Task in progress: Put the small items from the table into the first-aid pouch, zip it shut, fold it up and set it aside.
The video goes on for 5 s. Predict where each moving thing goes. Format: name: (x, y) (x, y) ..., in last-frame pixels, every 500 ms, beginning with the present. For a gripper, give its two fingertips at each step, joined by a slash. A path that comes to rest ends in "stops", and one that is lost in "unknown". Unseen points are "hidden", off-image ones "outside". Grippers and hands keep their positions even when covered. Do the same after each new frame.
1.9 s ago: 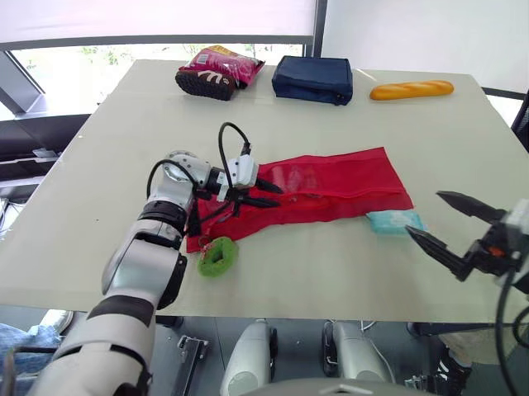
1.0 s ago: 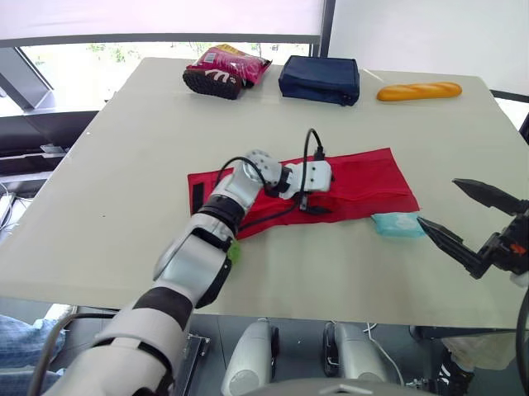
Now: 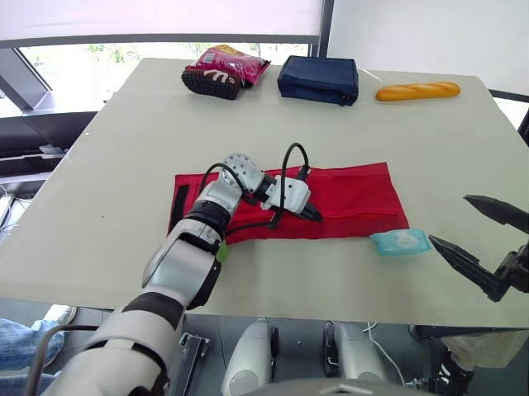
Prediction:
green plush ring zipper pull: (208, 254) (206, 254) (203, 253) (201, 253) (201, 254) (201, 254) (202, 254) (196, 244) (190, 228) stops
left gripper: (322, 216)/(322, 220) (334, 205)/(336, 221) (347, 194)/(350, 222) (347, 183)/(353, 216) (326, 172)/(340, 198) (187, 172)/(212, 176) (172, 202)/(198, 206) (174, 210)/(183, 212) (179, 195)/(183, 199) (164, 185)/(178, 203) (269, 170)/(272, 204)
right gripper: (463, 196)/(428, 235) (462, 198)/(428, 237) (462, 200)/(427, 239) (462, 200)/(427, 240) (463, 200)/(427, 240) (457, 190)/(424, 230) (413, 179)/(392, 225) (395, 174)/(378, 224) (396, 179)/(377, 228) (419, 186)/(394, 230) (435, 191)/(407, 233)

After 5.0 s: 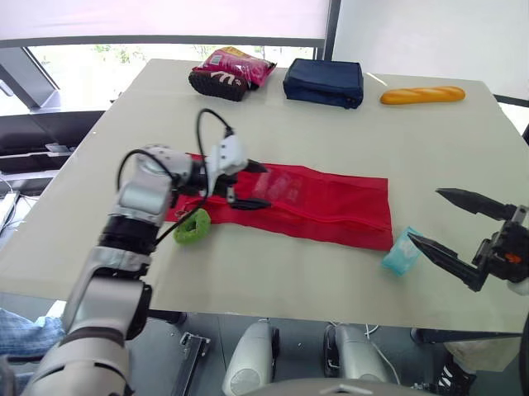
light blue tissue pack: (403, 251) (401, 249) (401, 249) (401, 249) (401, 249) (403, 246) (404, 242) (401, 238) (383, 229) (368, 224) (365, 210)
left gripper: (269, 170)/(272, 204) (339, 188)/(330, 222) (349, 193)/(345, 226) (348, 201)/(348, 222) (343, 208)/(344, 213) (345, 202)/(347, 207) (348, 197)/(350, 201) (350, 193)/(353, 197) (353, 195)/(355, 199) (355, 198)/(358, 202) (360, 200)/(362, 205)
right gripper: (435, 191)/(407, 233) (449, 199)/(415, 240) (452, 199)/(416, 240) (456, 200)/(420, 240) (458, 203)/(422, 241) (441, 215)/(414, 240) (424, 226)/(406, 239) (407, 235)/(396, 238) (390, 228)/(378, 237) (376, 224)/(364, 237) (369, 213)/(359, 221)

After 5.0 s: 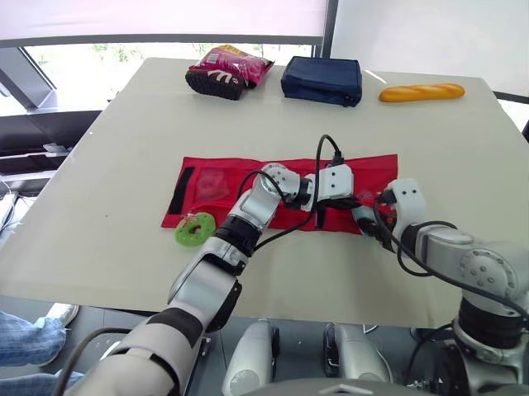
red first-aid pouch: (283, 194) (288, 195) (296, 205) (302, 211) (304, 210) (305, 210) (305, 211) (312, 214) (360, 222) (398, 229) (398, 229)
light blue tissue pack: (365, 210) (371, 196) (370, 199) (369, 200) (369, 200) (369, 200) (368, 200) (377, 201) (428, 214) (469, 224) (469, 224)
green plush ring zipper pull: (195, 229) (197, 230) (203, 245) (207, 253) (207, 253) (207, 253) (207, 254) (215, 256) (265, 262) (305, 267) (305, 267)
left gripper: (360, 200)/(362, 205) (365, 200)/(367, 204) (370, 204)/(372, 208) (373, 207)/(374, 211) (373, 207)/(374, 211) (373, 207)/(375, 211) (375, 201)/(376, 213) (369, 179)/(368, 220) (314, 185)/(314, 227) (269, 194)/(272, 232) (263, 215)/(279, 236)
right gripper: (369, 213)/(359, 221) (374, 200)/(364, 208) (369, 212)/(354, 218) (378, 223)/(365, 227) (413, 224)/(405, 227) (436, 220)/(415, 221) (422, 227)/(398, 225) (422, 222)/(416, 224) (474, 237)/(468, 240) (510, 242)/(502, 250) (479, 208)/(456, 235)

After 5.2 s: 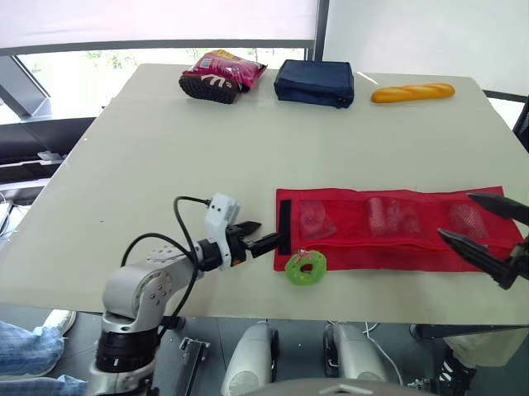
red first-aid pouch: (398, 229) (401, 231) (400, 231) (400, 230) (400, 229) (399, 229) (390, 228) (374, 223) (359, 216) (343, 209) (328, 201)
light blue tissue pack: (469, 224) hidden hidden (474, 229) (473, 229) (473, 229) (463, 228) (448, 223) (432, 215) (415, 206) (398, 197)
green plush ring zipper pull: (305, 267) (309, 267) (310, 267) (309, 262) (307, 258) (307, 256) (339, 245) (439, 243) (485, 240) (474, 229) (463, 219)
left gripper: (261, 224)/(282, 237) (285, 225)/(296, 228) (292, 228)/(297, 228) (289, 221)/(294, 222) (290, 216)/(295, 216) (288, 217)/(293, 218) (276, 224)/(281, 225) (259, 219)/(264, 219) (242, 205)/(250, 207) (225, 194)/(238, 199) (208, 183)/(226, 191)
right gripper: (466, 194)/(437, 229) (429, 205)/(405, 248) (413, 208)/(391, 255) (364, 224)/(347, 269) (319, 240)/(309, 284) (311, 249)/(307, 271) (342, 242)/(340, 249) (442, 242)/(439, 248) (489, 245)/(480, 250) (477, 243)/(458, 245) (465, 241)/(436, 241)

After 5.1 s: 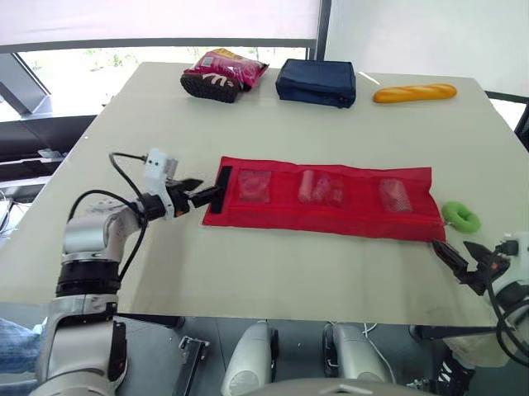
red first-aid pouch: (325, 200) (322, 200) (322, 199) (334, 197) (336, 197) (313, 198) (311, 199) (312, 199) (313, 200) (316, 200) (319, 200)
light blue tissue pack: (395, 196) (393, 195) (392, 193) (399, 187) (408, 181) hidden hidden hidden hidden hidden hidden
green plush ring zipper pull: (460, 217) (458, 216) (455, 215) (464, 207) (426, 194) (340, 196) (332, 198) (332, 198) (333, 198) (336, 198) (339, 199)
left gripper: (204, 181)/(223, 189) (257, 170)/(261, 203) (291, 164)/(287, 213) (291, 162)/(287, 214) (281, 151)/(279, 205) (272, 140)/(273, 192) (258, 150)/(265, 197) (235, 173)/(251, 203) (220, 187)/(241, 199) (235, 192)/(250, 194) (249, 192)/(255, 194)
right gripper: (463, 241)/(431, 240) (448, 234)/(419, 232) (440, 225)/(421, 225) (451, 205)/(446, 209) (416, 197)/(410, 201) (335, 215)/(323, 224) (349, 215)/(333, 238) (385, 200)/(368, 233) (386, 174)/(371, 216) (360, 157)/(345, 203) (346, 151)/(330, 199)

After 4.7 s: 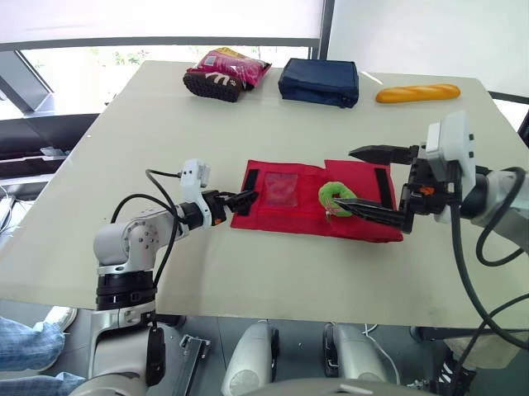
red first-aid pouch: (318, 200) (319, 200) (310, 195) (301, 190) (298, 186) (315, 193) (322, 197) (327, 199) (331, 201) stops
green plush ring zipper pull: (338, 199) (340, 199) (328, 202) (317, 205) (307, 208) (305, 210) (304, 207) hidden hidden hidden hidden
left gripper: (247, 194)/(258, 194) (250, 191)/(254, 194) (246, 175)/(251, 177) (243, 158)/(247, 161) (254, 141)/(258, 144) (307, 163)/(311, 167) (317, 167)/(321, 170) (336, 183)/(340, 185) (354, 196)/(358, 198) (365, 199)/(368, 202) (363, 202)/(366, 205)
right gripper: (348, 153)/(332, 200) (345, 149)/(329, 198) (336, 167)/(325, 200) (327, 184)/(321, 202) (317, 198)/(317, 204) (312, 198)/(312, 204) (346, 177)/(345, 182) (406, 185)/(389, 210) (455, 191)/(425, 232) (452, 191)/(424, 228) (435, 190)/(413, 217)

